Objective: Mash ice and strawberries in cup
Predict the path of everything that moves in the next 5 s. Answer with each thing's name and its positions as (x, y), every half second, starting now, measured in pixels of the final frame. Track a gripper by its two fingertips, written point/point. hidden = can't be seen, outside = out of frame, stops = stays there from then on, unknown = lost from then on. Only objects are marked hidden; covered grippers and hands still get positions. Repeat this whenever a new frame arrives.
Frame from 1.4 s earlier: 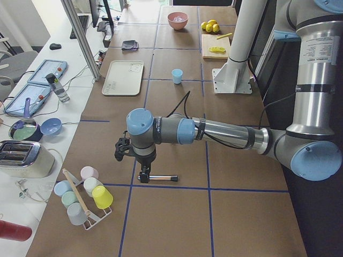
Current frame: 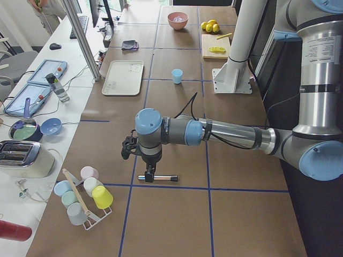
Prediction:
clear ice cube: (180, 20) (180, 20) (180, 20) (180, 20) (180, 20) (180, 20) (180, 20) (180, 19) (180, 20) (180, 38) (180, 57)
robot's right gripper: (177, 2)/outside (180, 7)/(181, 3) (178, 14)/(181, 10) (180, 19)/(182, 15) (181, 22)/(183, 18) (181, 23)/(183, 19) (181, 23)/(182, 20) (180, 21)/(181, 20) (180, 20)/(180, 19) (178, 37)/(178, 37) (181, 61)/(182, 60)

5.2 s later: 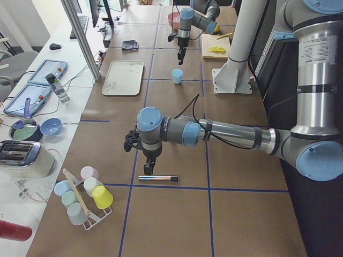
robot's right gripper: (181, 66)/(182, 65) (179, 73)/(180, 71) (178, 73)/(181, 70) (171, 52)/(174, 49) (170, 25)/(172, 22) (176, 17)/(176, 13) (177, 17)/(177, 14) (177, 19)/(176, 16) (177, 20)/(176, 17) stops

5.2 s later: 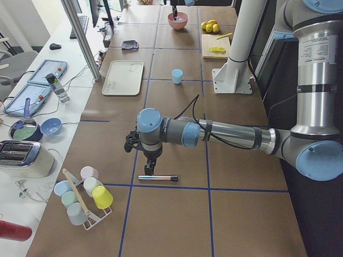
clear ice cube: (175, 20) (175, 20) (172, 16) (168, 23) (164, 31) (167, 43) (171, 57) (173, 63) (176, 67) hidden hidden
robot's right gripper: (176, 22)/(176, 20) (177, 22)/(176, 20) (173, 17)/(172, 16) (166, 16)/(166, 15) (163, 30)/(164, 30) (168, 49)/(169, 49) (171, 58)/(172, 58) (175, 65)/(176, 64) (176, 69)/(178, 69) (175, 70)/(178, 68) (169, 59)/(174, 57)

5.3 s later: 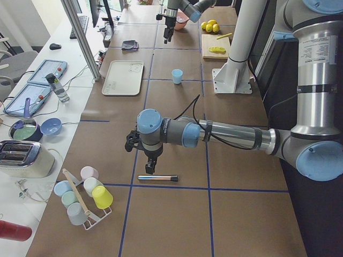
robot's right gripper: (166, 45)/(170, 43) (169, 27)/(170, 24) (174, 18)/(172, 15) (179, 17)/(176, 13) (180, 17)/(179, 13) (178, 17)/(180, 13) (179, 18)/(181, 14) (179, 21)/(182, 16) (179, 21)/(182, 17) (179, 21)/(181, 18) (178, 20)/(179, 19)

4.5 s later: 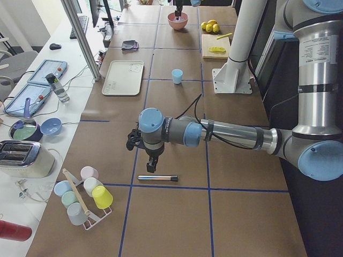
clear ice cube: (177, 19) (175, 18) (174, 22) (173, 40) (172, 56) hidden hidden hidden hidden hidden hidden
robot's left gripper: (154, 170)/(160, 152) (154, 169)/(159, 152) (154, 168)/(159, 151) (154, 169)/(160, 151) (154, 170)/(160, 153) (154, 170)/(160, 152) (154, 169)/(160, 152) (154, 169)/(160, 152) (154, 168)/(160, 151) (159, 153)/(163, 138) (168, 143)/(169, 130)
robot's right gripper: (179, 21)/(181, 18) (178, 20)/(179, 19) (173, 19)/(174, 19) (169, 32)/(170, 32) (172, 59)/(174, 59) (175, 70)/(177, 70) (177, 72)/(179, 71) (177, 72)/(180, 71) (172, 61)/(179, 60) (164, 40)/(170, 39) (163, 34)/(168, 33)

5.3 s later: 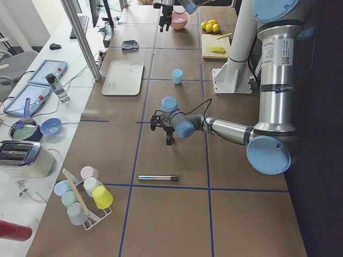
robot's left gripper: (170, 144)/(171, 132) (170, 145)/(171, 134) (170, 144)/(171, 135) (171, 142)/(171, 138) (170, 121)/(170, 117) (170, 83)/(169, 78) (174, 73)/(174, 69) (177, 71)/(177, 68) (176, 73)/(175, 66) (170, 85)/(170, 76) (161, 120)/(163, 112)
robot's right gripper: (162, 34)/(168, 33) (162, 34)/(167, 33) (162, 34)/(167, 33) (162, 35)/(167, 33) (162, 34)/(167, 33) (160, 33)/(166, 32) (160, 33)/(165, 31) (160, 33)/(165, 31) (160, 32)/(165, 31) (157, 28)/(162, 26) (155, 21)/(159, 19)

